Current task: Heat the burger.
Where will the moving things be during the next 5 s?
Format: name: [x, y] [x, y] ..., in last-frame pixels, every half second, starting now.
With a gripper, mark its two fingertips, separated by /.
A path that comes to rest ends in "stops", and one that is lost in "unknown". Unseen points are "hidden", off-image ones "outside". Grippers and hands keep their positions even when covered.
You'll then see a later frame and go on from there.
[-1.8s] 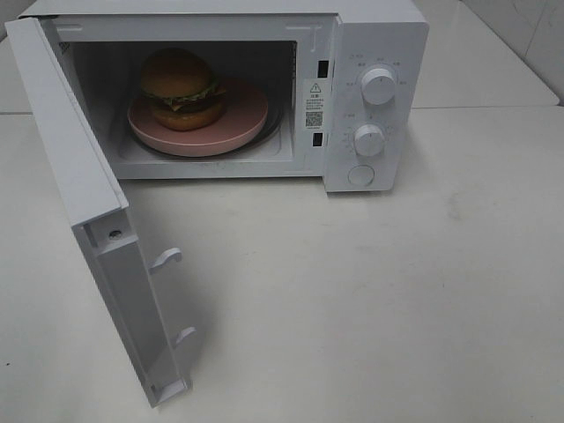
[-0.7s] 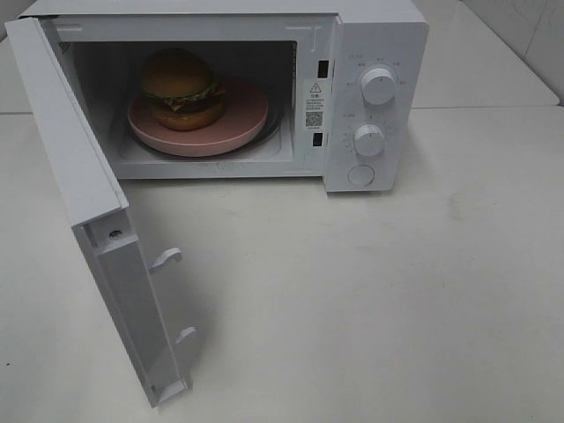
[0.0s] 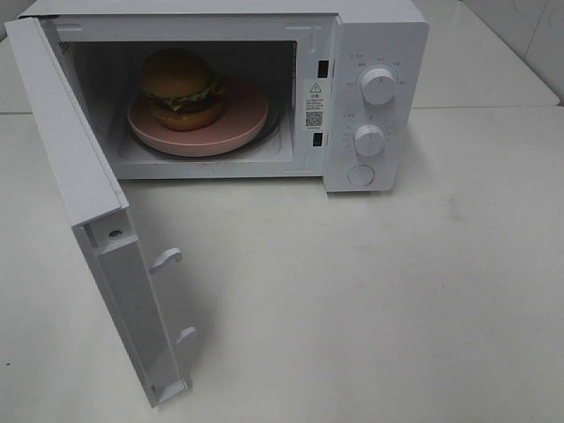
white microwave door: [93, 199] [93, 199] [93, 199] [93, 199] [93, 199] [93, 199] [93, 199] [93, 199] [128, 178] [179, 143] [187, 119]
left gripper: outside outside outside outside outside outside outside [19, 150]/[24, 158] [65, 139]/[70, 146] [133, 115]/[137, 122] [176, 85]/[182, 90]

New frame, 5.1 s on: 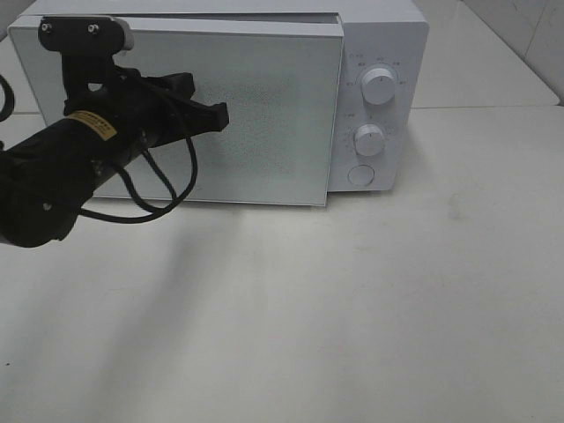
left gripper: [185, 79]/[191, 84] [237, 67]/[244, 71] [254, 84]/[263, 87] [270, 125]/[285, 129] outside outside outside outside outside outside outside

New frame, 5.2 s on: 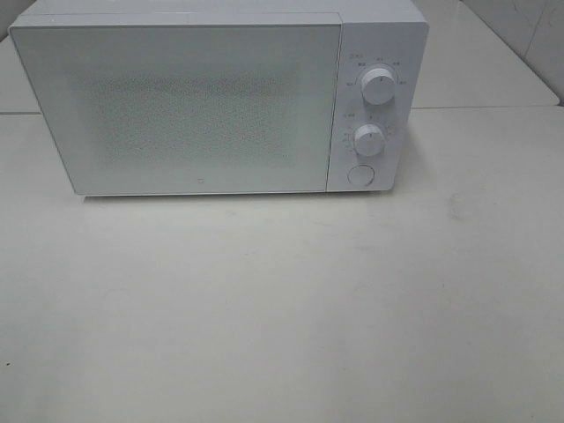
right gripper: outside outside outside outside [478, 86]/[522, 70] [456, 91]/[506, 80] [423, 109]/[485, 106] [400, 122]/[463, 120] [379, 133]/[441, 132] [358, 144]/[419, 144] [349, 140]/[407, 140]

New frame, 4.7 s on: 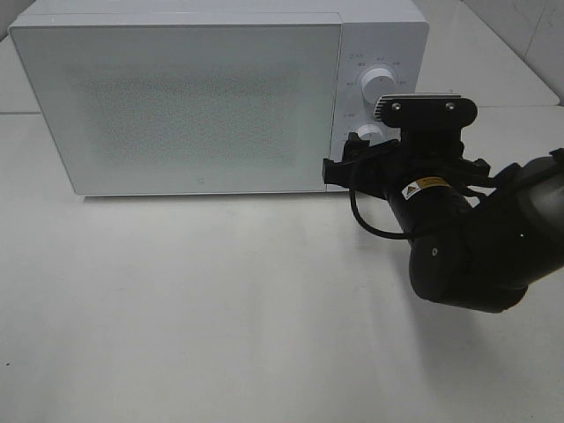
right gripper: [353, 141]/[412, 141] [346, 139]/[404, 139] [340, 138]/[397, 138] [342, 139]/[395, 139] [349, 139]/[389, 139] [354, 139]/[384, 139] [355, 136]/[383, 143] [358, 130]/[381, 149] [364, 127]/[376, 152] [368, 125]/[370, 154] [371, 125]/[364, 154]

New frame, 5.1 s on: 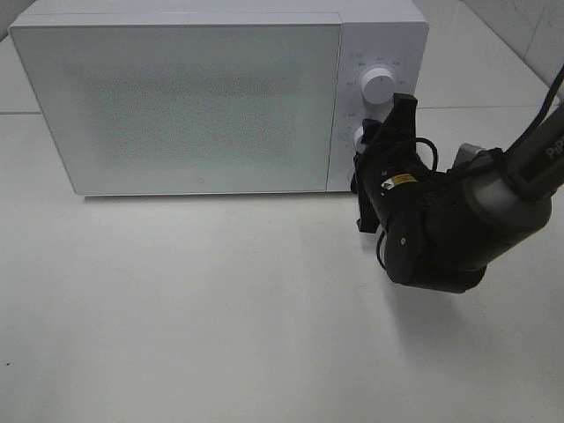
right gripper: [372, 125]/[363, 154] [374, 125]/[361, 153] [373, 125]/[362, 154] [371, 125]/[359, 154] [370, 126]/[356, 154] [373, 134]/[360, 162] [394, 176]/[390, 199] [415, 217]/[421, 236] outside outside outside

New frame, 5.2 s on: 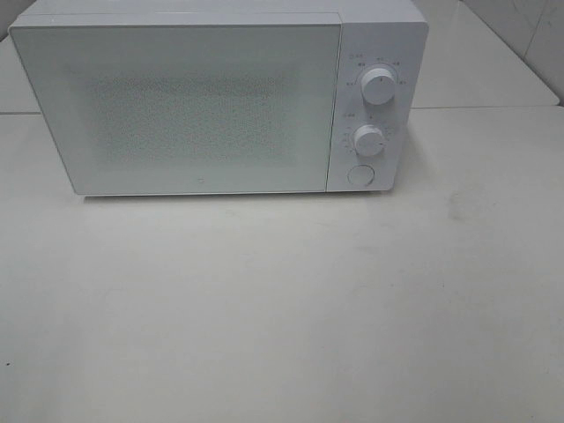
right gripper: outside outside outside outside [499, 104]/[548, 88] [478, 117]/[534, 104] [444, 139]/[511, 131] [406, 181]/[477, 175] [385, 206]/[453, 209] [397, 195]/[439, 223] [412, 188]/[421, 236]

